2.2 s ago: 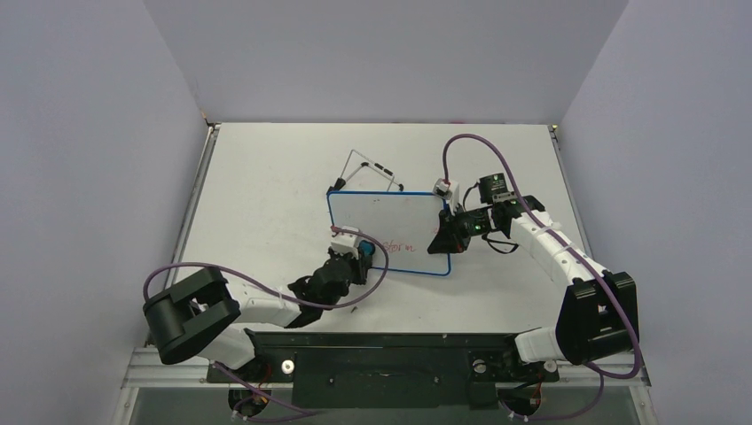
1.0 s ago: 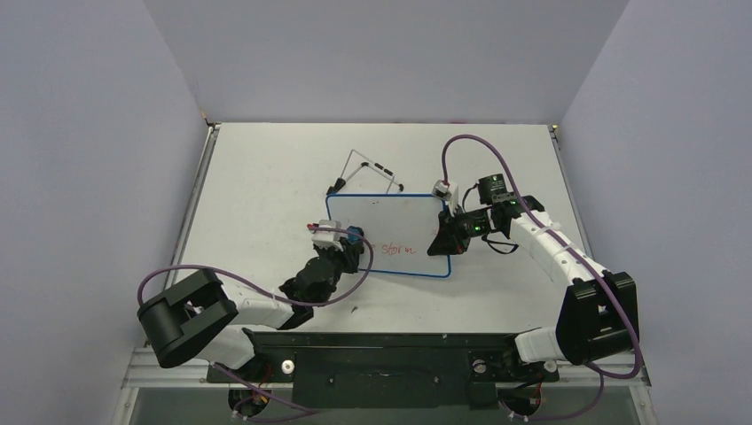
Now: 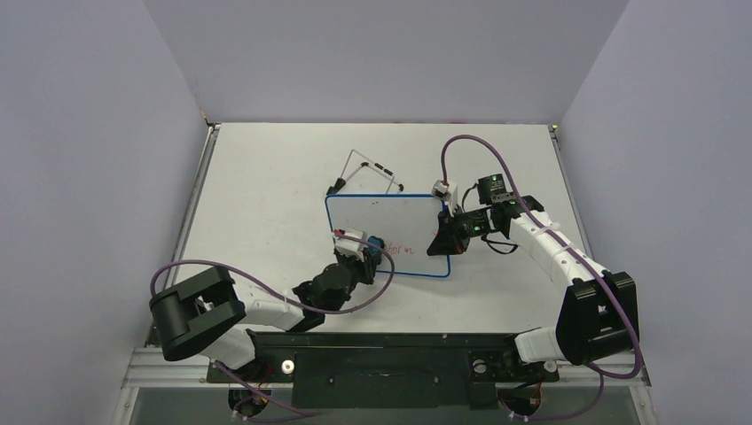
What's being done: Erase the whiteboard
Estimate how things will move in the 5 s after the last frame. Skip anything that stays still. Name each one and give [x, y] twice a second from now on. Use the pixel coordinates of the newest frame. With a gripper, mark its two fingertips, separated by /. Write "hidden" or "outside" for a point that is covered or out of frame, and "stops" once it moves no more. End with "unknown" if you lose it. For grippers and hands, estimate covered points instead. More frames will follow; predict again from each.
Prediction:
blue and black eraser: [374, 249] [366, 234] [380, 251] [358, 236] [358, 241] [385, 252] [366, 237] [378, 244] [372, 234] stops
robot's left gripper: [373, 248]/[378, 250] [357, 231]/[362, 232] [378, 251]/[383, 253] [365, 244]/[370, 246] [357, 240]/[362, 242] [386, 253]/[391, 255] [363, 235]/[369, 236] [375, 241]/[380, 243] [379, 249]/[384, 251] [371, 234]/[376, 235] [385, 250]/[390, 252]

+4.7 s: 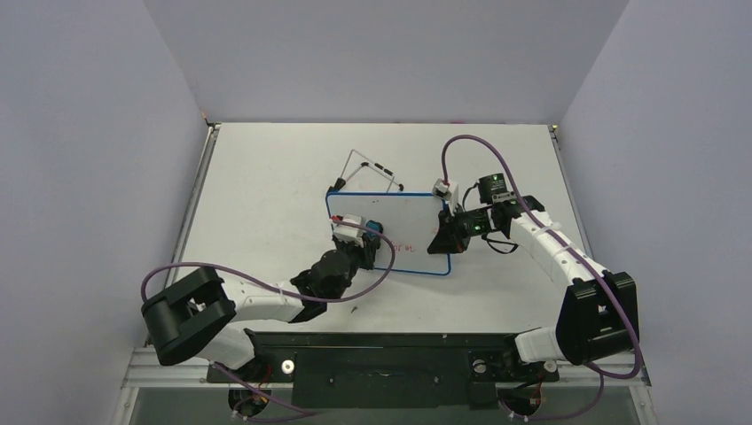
blue and black eraser: [372, 232] [368, 234] [387, 251] [382, 243] [379, 236] [380, 233] [382, 241] [389, 242] [388, 236] [405, 240] [422, 244]
robot's left gripper: [372, 234]/[378, 235] [372, 240]/[377, 242] [385, 252]/[390, 254] [374, 233]/[379, 235] [385, 240]/[390, 242] [384, 241]/[389, 242] [380, 241]/[385, 242] [373, 237]/[379, 238] [396, 240]/[401, 241] [383, 232]/[389, 233] [418, 243]/[424, 245]

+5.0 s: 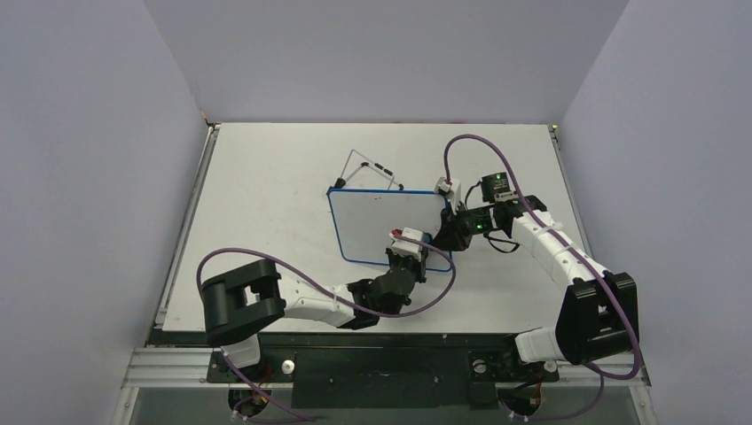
blue and black eraser: [422, 244] [423, 247] [419, 248] [371, 234] [349, 230] [385, 241] [349, 239] [342, 240] [349, 250] [344, 236] [367, 225]
robot's left gripper: [418, 243]/[423, 244] [374, 226]/[379, 226] [421, 249]/[427, 250] [364, 231]/[370, 230] [335, 227]/[340, 226] [389, 243]/[394, 245] [347, 239]/[352, 240] [341, 240]/[346, 241] [349, 252]/[353, 253] [344, 235]/[348, 235] [353, 231]/[357, 232]

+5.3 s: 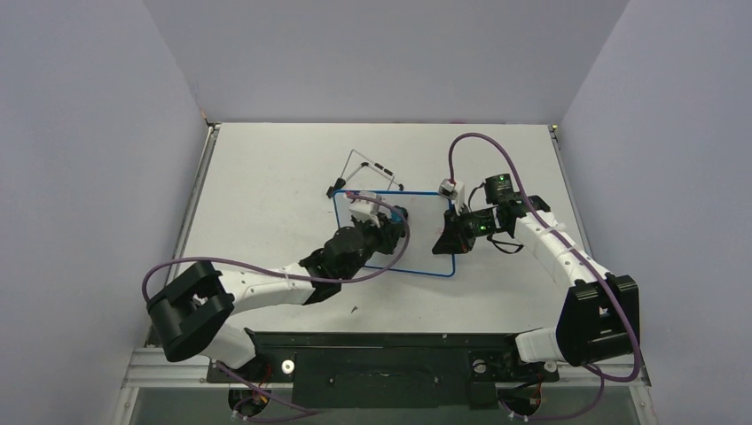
blue and black eraser: [398, 220] [390, 201] [422, 214] [388, 251] [351, 268] [345, 283] stops
robot's left gripper: [397, 221]/[401, 222] [388, 203]/[393, 204] [422, 216]/[428, 219] [377, 258]/[382, 261] [349, 276]/[354, 277] [337, 285]/[348, 287] [337, 276]/[353, 279] [326, 227]/[342, 233] [355, 195]/[363, 215] [365, 213]/[368, 233] [370, 222]/[370, 225]

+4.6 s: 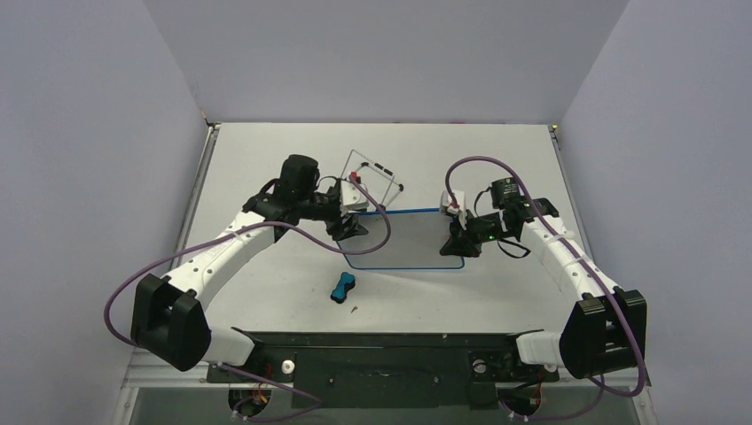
blue-framed whiteboard: [399, 239] [399, 237] [398, 233] [396, 232] [398, 232] [405, 228] [409, 226] [410, 225] [410, 224] [409, 223] [405, 220]
blue and black eraser: [343, 288] [343, 288] [343, 288] [343, 288] [343, 288] [343, 288] [343, 288] [343, 288] [343, 288] [355, 285] [388, 276]
robot's left gripper: [366, 211]/[368, 231] [370, 223]/[370, 226] [377, 215]/[377, 217] [380, 217]/[380, 219] [384, 214]/[384, 216] [371, 184]/[375, 196] [334, 219]/[347, 224] [333, 280]/[348, 284] [336, 283]/[347, 286] [347, 285]/[350, 286] [394, 274]/[397, 276]
robot's right gripper: [441, 251]/[441, 250] [443, 250]/[443, 247] [447, 241]/[449, 228] [437, 229]/[439, 218] [426, 222]/[427, 220] [430, 223]/[430, 221] [433, 221]/[434, 220] [434, 220]/[435, 218] [434, 220]/[435, 218] [434, 220]/[435, 218] [426, 218]/[428, 217]

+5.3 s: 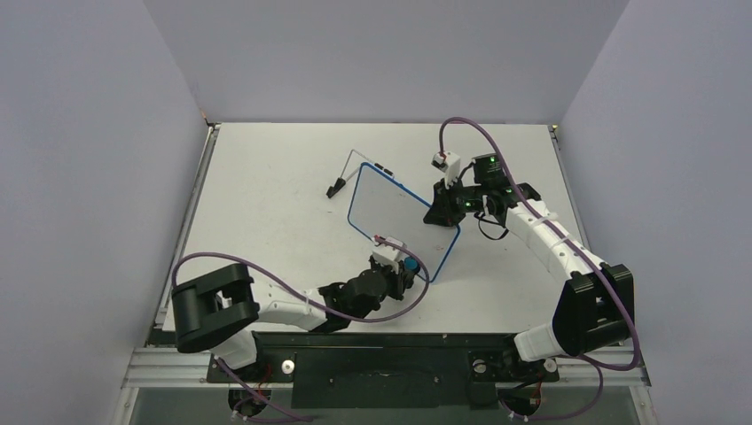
blue and black eraser: [408, 270] [426, 251] [429, 252] [436, 270] [427, 263] [409, 266] [416, 257] [434, 245] [431, 253] [416, 281] [425, 265]
robot's left gripper: [409, 267]/[412, 268] [424, 244]/[428, 245] [427, 248]/[430, 249] [439, 271]/[442, 273] [433, 254]/[436, 256] [404, 275]/[407, 277] [427, 244]/[430, 246] [434, 241]/[437, 243] [438, 248]/[441, 250] [415, 276]/[418, 278] [406, 250]/[409, 252]

